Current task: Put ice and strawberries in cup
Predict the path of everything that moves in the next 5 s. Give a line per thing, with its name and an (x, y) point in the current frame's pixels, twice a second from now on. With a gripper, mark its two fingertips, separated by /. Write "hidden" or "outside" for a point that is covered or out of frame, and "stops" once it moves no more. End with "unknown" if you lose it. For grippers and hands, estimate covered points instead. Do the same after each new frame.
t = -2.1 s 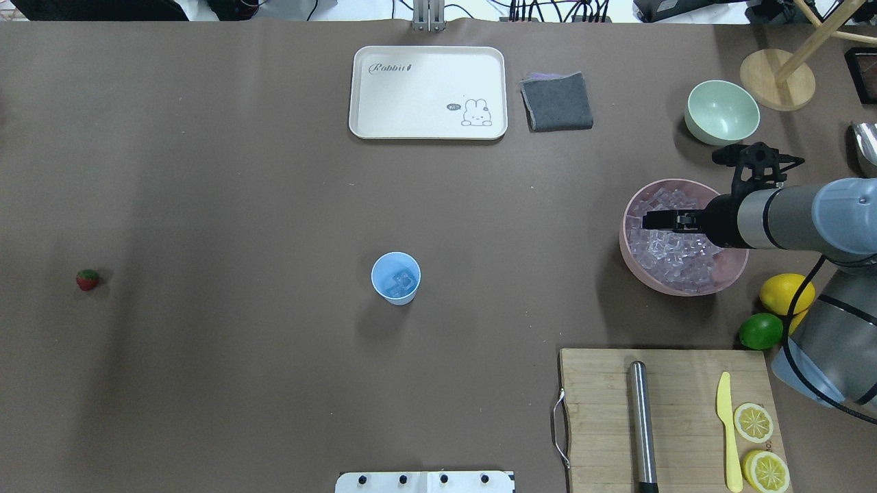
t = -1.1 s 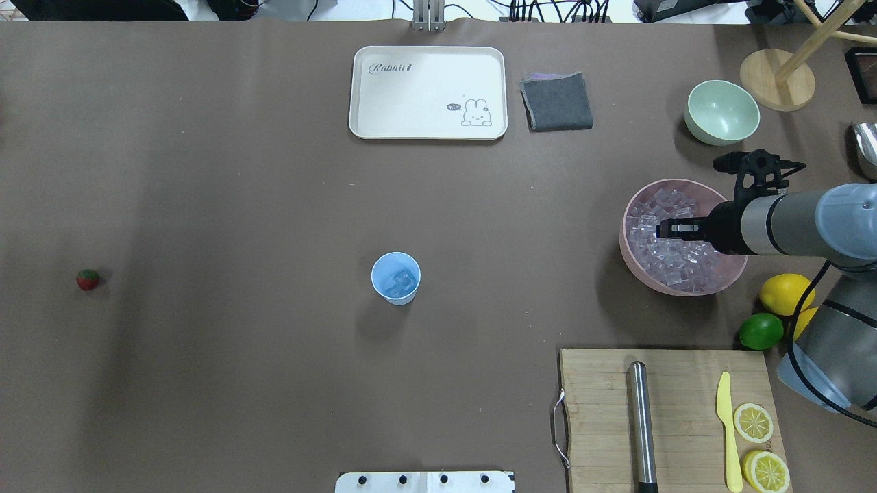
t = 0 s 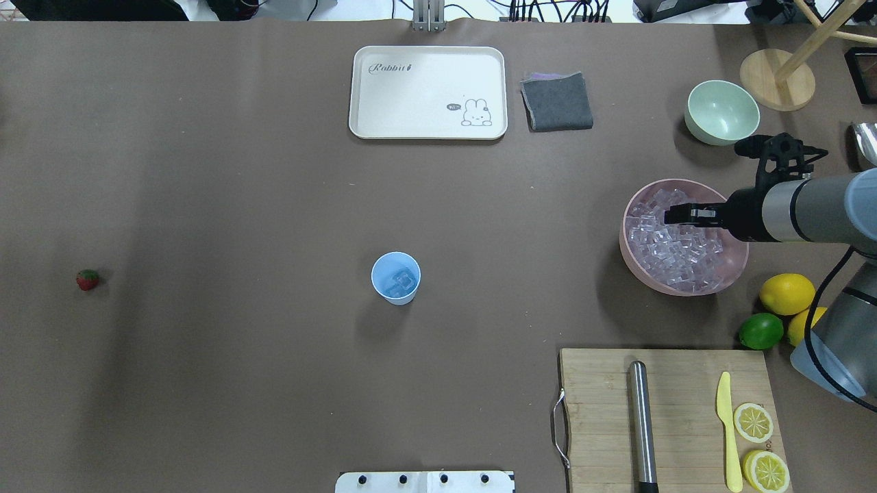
clear ice cube: (658, 210) (658, 210) (658, 210) (658, 210) (658, 208) (660, 203) (667, 175) (634, 136) (563, 133) (484, 168) (419, 219)
right gripper: (666, 212)/(665, 220) (649, 205)/(648, 214) (640, 204)/(638, 213) (640, 205)/(639, 214) (649, 204)/(648, 213) (657, 199)/(657, 207) (664, 170)/(664, 179) (631, 131)/(631, 140) (558, 128)/(558, 138) (479, 162)/(481, 174) (414, 210)/(416, 230)

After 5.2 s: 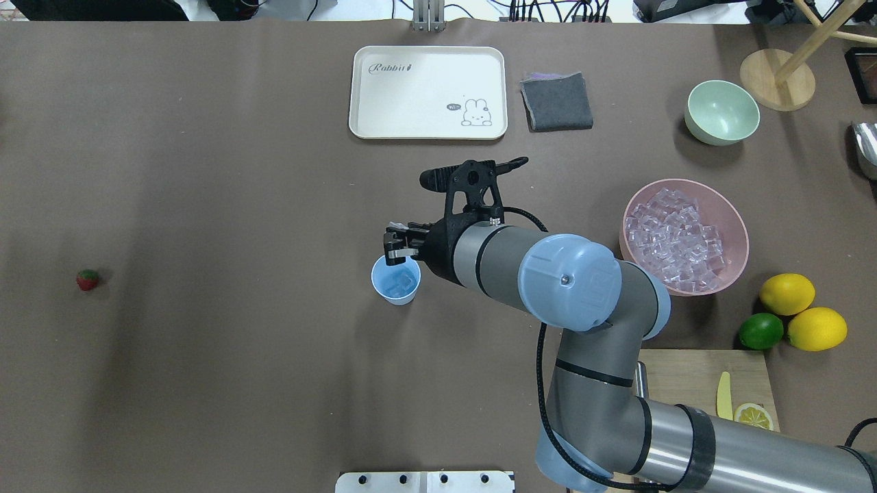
clear ice cube: (392, 242) (390, 259) (389, 276) (394, 283) stops
left gripper: outside outside outside outside outside outside outside outside (6, 122)/(3, 128) (80, 153)/(76, 158) (92, 190)/(87, 195)
right gripper: (388, 231)/(388, 256) (388, 247)/(386, 273) (387, 263)/(384, 290) (374, 278)/(382, 302) (393, 241)/(398, 261) (458, 169)/(462, 183) (563, 105)/(567, 115) (641, 78)/(643, 86) (796, 82)/(799, 90) (831, 103)/(835, 111) (845, 109)/(849, 117)

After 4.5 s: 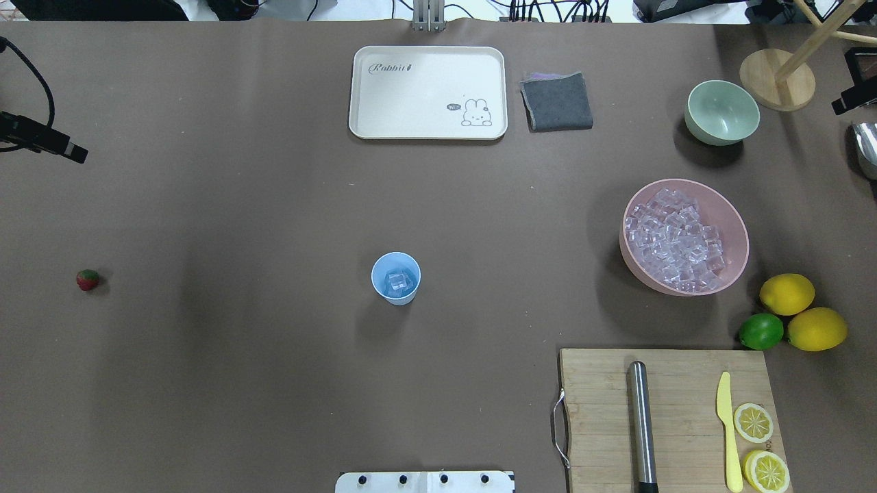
red strawberry: (88, 279) (88, 279) (88, 279) (88, 279) hidden hidden (92, 275) (122, 234) (183, 192) (289, 201) (353, 227)
left gripper: (85, 155)/(81, 160) (92, 192)/(87, 198) (97, 233)/(91, 239) (104, 276)/(96, 281) (107, 286)/(99, 290) (103, 283)/(93, 286) (105, 277)/(94, 281) (134, 235)/(124, 240) (196, 191)/(186, 198) (302, 201)/(292, 207) (365, 227)/(356, 234)
right gripper: (833, 104)/(837, 112) (846, 109)/(850, 117) (850, 111)/(854, 119) (854, 114)/(858, 123) (856, 116)/(861, 126) (856, 116)/(860, 126) (855, 114)/(859, 123) (853, 114)/(857, 122) (854, 116)/(858, 124) (858, 124)/(862, 133) (858, 128)/(862, 138)

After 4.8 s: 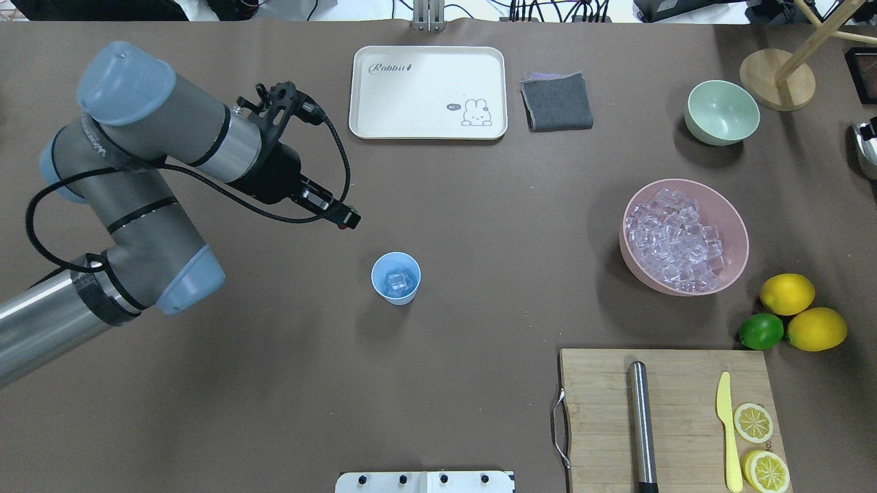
red strawberry: (345, 219) (365, 238) (384, 258) (398, 272) stops
left gripper: (358, 219)/(348, 226) (376, 238)/(367, 245) (395, 258)/(386, 265) (409, 272)/(399, 279) (408, 269)/(400, 275) (348, 211)/(341, 217) (256, 134)/(251, 141) (178, 106)/(173, 113) (89, 96)/(84, 103) outside outside

